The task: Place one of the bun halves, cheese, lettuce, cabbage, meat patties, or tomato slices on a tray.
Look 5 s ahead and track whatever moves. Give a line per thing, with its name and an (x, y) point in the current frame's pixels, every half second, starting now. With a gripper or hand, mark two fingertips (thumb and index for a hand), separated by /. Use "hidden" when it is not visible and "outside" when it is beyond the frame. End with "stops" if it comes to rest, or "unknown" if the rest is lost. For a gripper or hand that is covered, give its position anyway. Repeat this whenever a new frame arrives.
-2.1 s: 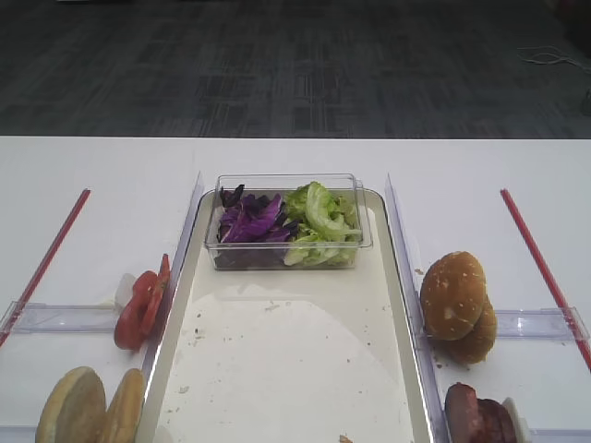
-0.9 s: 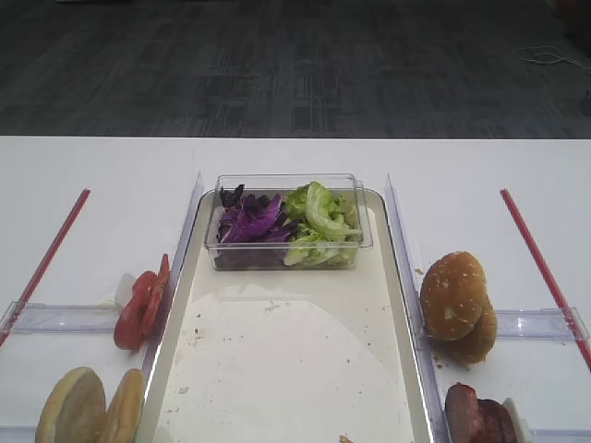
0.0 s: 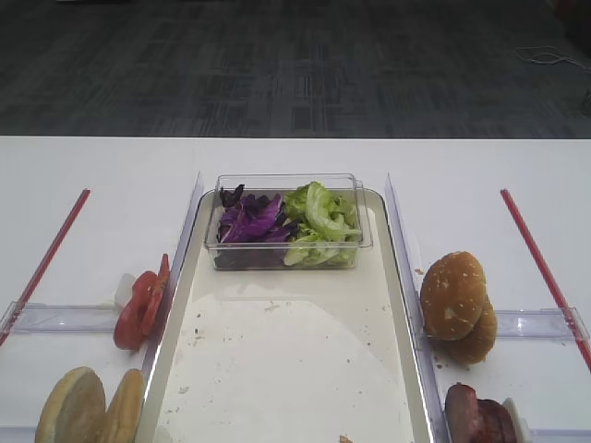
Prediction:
pale bun half: (121, 416) (121, 416) (121, 416) (121, 416) (121, 416) (121, 416) (121, 416) (121, 416) (121, 416) (120, 411) (116, 397)
black gripper: outside outside outside outside outside outside outside (120, 437)/(86, 433) (127, 437)/(94, 431) (129, 428)/(99, 421) (122, 403)/(96, 397)

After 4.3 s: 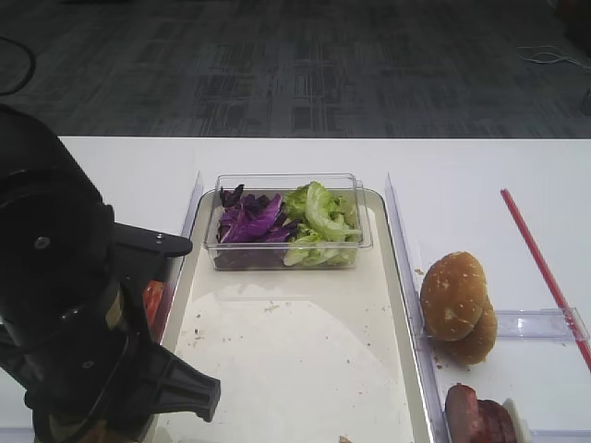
pale bun half: (121, 416) (117, 402) (114, 388) (110, 373) (166, 359) (220, 341) (262, 332) (282, 347) (283, 361) (281, 371) (279, 377)
black gripper: (132, 437)/(100, 430) (125, 412)/(97, 406) (117, 387)/(95, 382) (110, 363)/(92, 358) (163, 351)/(144, 349) (213, 335)/(194, 337) (251, 324)/(232, 331) (270, 337)/(253, 345) (275, 348)/(256, 358) (279, 354)/(258, 367) (283, 359)/(256, 377)

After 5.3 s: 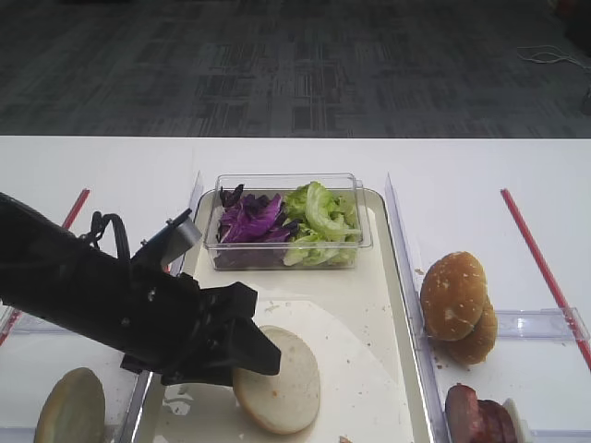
pale bun half: (276, 380) (271, 388) stops
black gripper: (278, 367)/(244, 383) (250, 377)/(212, 382) (233, 366)/(193, 369) (214, 356)/(172, 355) (168, 341)/(123, 335) (137, 308)/(91, 298) (113, 298)/(68, 286) (53, 279)/(20, 266) outside outside outside

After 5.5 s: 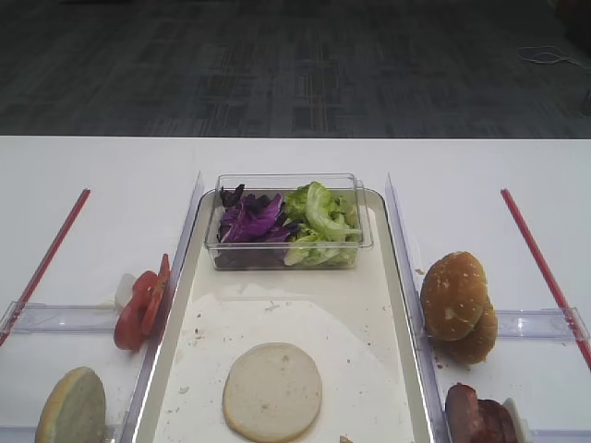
human hand: outside outside outside outside outside outside outside outside (389, 47)/(378, 61) (466, 94)/(455, 112) outside

